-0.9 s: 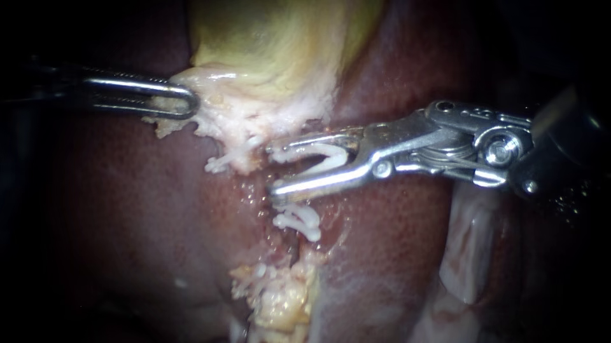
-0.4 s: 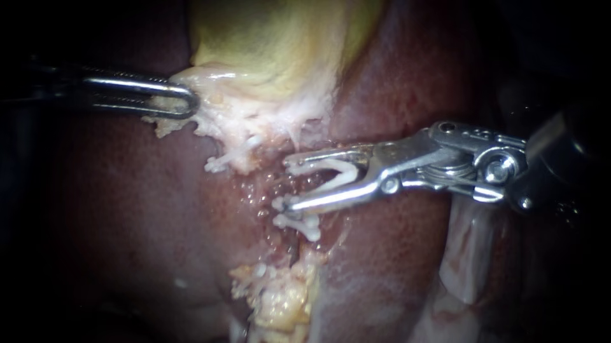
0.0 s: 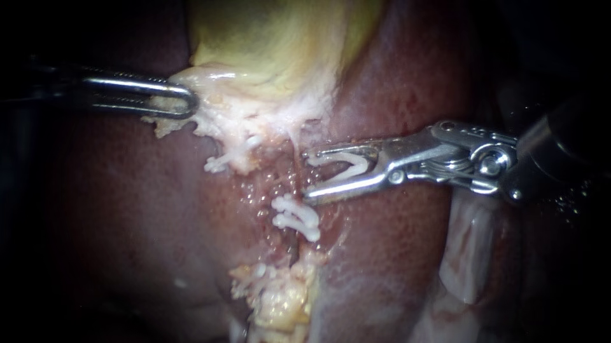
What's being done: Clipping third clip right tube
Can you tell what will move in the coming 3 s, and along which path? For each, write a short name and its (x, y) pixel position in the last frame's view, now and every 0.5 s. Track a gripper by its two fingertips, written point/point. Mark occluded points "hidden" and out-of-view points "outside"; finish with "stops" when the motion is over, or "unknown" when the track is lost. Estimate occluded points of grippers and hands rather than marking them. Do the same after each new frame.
white surgical clip: (336, 171) (327, 167) (303, 158) (301, 167) (300, 174) (293, 177) (291, 177)
right gripper: (305, 155)/(305, 196) (300, 154)/(297, 191) (279, 146)/(273, 176) (270, 155)/(270, 188) (262, 162)/(267, 198) (253, 172)/(256, 193) (248, 177)/(251, 187)

